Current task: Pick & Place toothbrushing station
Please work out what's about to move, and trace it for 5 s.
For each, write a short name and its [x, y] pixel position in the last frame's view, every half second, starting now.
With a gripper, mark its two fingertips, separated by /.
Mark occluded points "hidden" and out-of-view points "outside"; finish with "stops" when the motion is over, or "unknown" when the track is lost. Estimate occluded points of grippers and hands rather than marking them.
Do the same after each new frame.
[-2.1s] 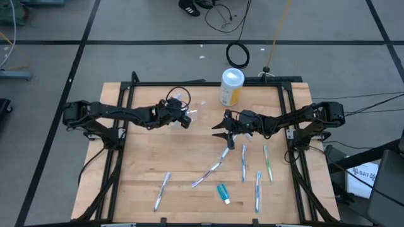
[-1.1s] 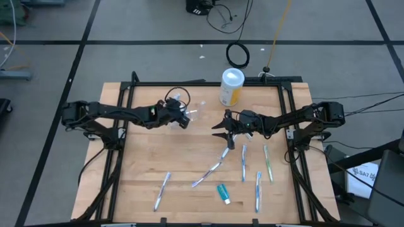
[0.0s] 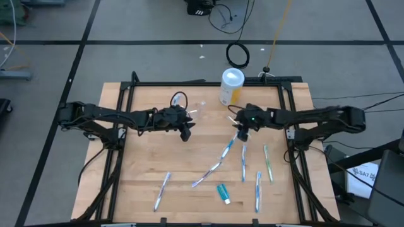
green and white toothbrush: [240, 127] [240, 127] [240, 127] [240, 126] [237, 125] [229, 125] [218, 130] [209, 137] [207, 134] [206, 131] [201, 126]
robot's left gripper: [193, 120]/[195, 124] [193, 124]/[195, 128] [194, 122]/[196, 126] [195, 118]/[198, 123] [196, 115]/[199, 120] [196, 116]/[199, 120] [199, 121]/[201, 127] [200, 128]/[203, 137] [202, 134]/[204, 140] [203, 136]/[203, 137] [202, 131]/[202, 132]
robot's right gripper: [233, 126]/[234, 121] [245, 127]/[247, 123] [245, 131]/[247, 127] [247, 132]/[249, 129] [245, 131]/[245, 131] [236, 122]/[236, 122] [227, 129]/[227, 129] [210, 135]/[210, 135] [209, 133]/[209, 133] [208, 132]/[208, 131] [209, 129]/[210, 125]

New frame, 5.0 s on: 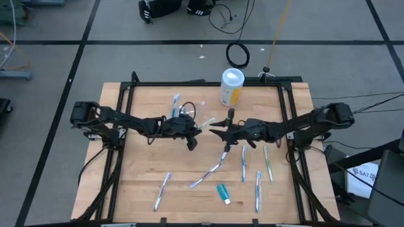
green and white toothbrush: [201, 126] [198, 126] [198, 131] [198, 135] [199, 136] [199, 136] [198, 132] [197, 120] [198, 109] stops
robot's left gripper: [202, 131]/[202, 132] [201, 128]/[201, 129] [203, 135]/[203, 135] [203, 137]/[204, 138] [203, 138]/[203, 138] [202, 137]/[203, 139] [199, 131]/[201, 137] [195, 126]/[197, 133] [194, 124]/[197, 131] [194, 120]/[197, 126] [194, 116]/[198, 122]
robot's right gripper: [209, 129]/[210, 125] [212, 128]/[213, 123] [205, 134]/[204, 130] [201, 138]/[200, 133] [201, 137]/[200, 133] [201, 135]/[200, 134] [199, 131]/[199, 130] [200, 113]/[200, 112] [204, 102]/[204, 101] [204, 98]/[205, 98] [204, 98]/[204, 98]

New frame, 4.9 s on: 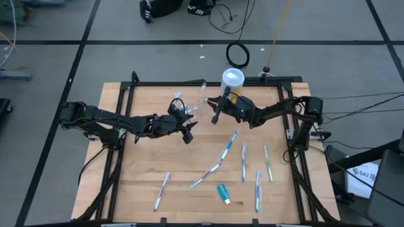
lavender and white toothbrush: [162, 192] [162, 192] [162, 192] [162, 192] [162, 192] [162, 192] [162, 192] [165, 186] [169, 179] [172, 172] [173, 145]
robot's left gripper: [194, 116]/[198, 122] [194, 116]/[198, 122] [194, 116]/[198, 122] [195, 117]/[198, 123] [195, 119]/[198, 125] [196, 147]/[196, 153] [168, 175]/[171, 181] [165, 180]/[169, 185] [167, 179]/[168, 181] [178, 161]/[178, 161] [176, 115]/[176, 115]
robot's right gripper: [204, 100]/[204, 99] [203, 99]/[204, 99] [204, 101]/[204, 100] [203, 104]/[205, 100] [204, 102]/[206, 96] [207, 107]/[209, 101] stops

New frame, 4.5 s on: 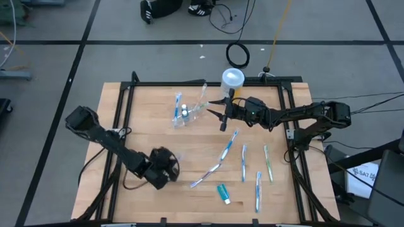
lavender and white toothbrush: [172, 172] [173, 145] [173, 118] [174, 103] [177, 108] stops
robot's left gripper: [178, 161]/[178, 161] [176, 115]/[176, 115] [179, 94]/[179, 94] [173, 95]/[173, 95] [177, 105]/[178, 105] [176, 104]/[178, 106] [170, 100]/[177, 104] [187, 114]/[190, 119] [190, 111]/[192, 116] [198, 113]/[200, 119] [197, 117]/[199, 123]
robot's right gripper: [207, 109]/[209, 102] [207, 108]/[209, 102] [207, 108]/[209, 102] [207, 108]/[209, 101] [207, 108]/[209, 102] [208, 116]/[209, 109] [214, 134]/[213, 128] [216, 155]/[215, 148] [214, 186]/[213, 178] [219, 198]/[220, 191] [228, 202]/[230, 197]

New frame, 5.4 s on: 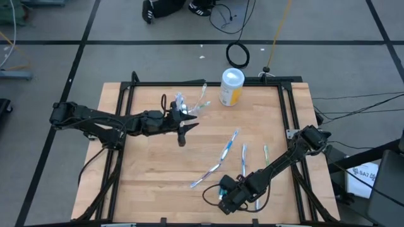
teal toothpaste tube with white cap: [222, 191] [223, 190] [224, 188] [223, 186] [223, 185] hidden [205, 166] [195, 125] [192, 122] [193, 131] [193, 134]
robot's left gripper: [197, 117]/[199, 123] [197, 117]/[199, 123] [196, 120]/[198, 125] [197, 132]/[198, 137] [197, 133]/[198, 139] [196, 135]/[196, 141] [188, 141]/[188, 147] [187, 137]/[188, 143] [183, 125]/[184, 131] [191, 128]/[194, 139] [195, 129]/[198, 141]
robot's right gripper: [224, 199]/[227, 194] [225, 206]/[224, 200] [223, 202]/[219, 197] [223, 199]/[218, 195] [224, 196]/[219, 193] [222, 194]/[219, 191] [203, 171]/[200, 167] [192, 128]/[192, 123] [190, 120]/[190, 115] [193, 133]/[191, 129] [192, 134]/[191, 130]

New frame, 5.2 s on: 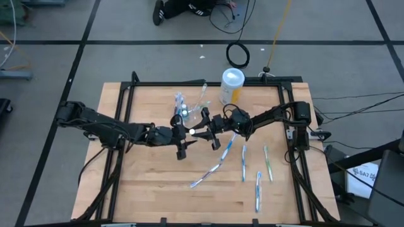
robot's right gripper: [192, 134]/[191, 130] [194, 138]/[192, 134] [194, 139]/[192, 134] [194, 139]/[191, 133] [195, 139]/[192, 132] [198, 143]/[196, 136] [196, 138]/[195, 131] [195, 137]/[195, 129] stops

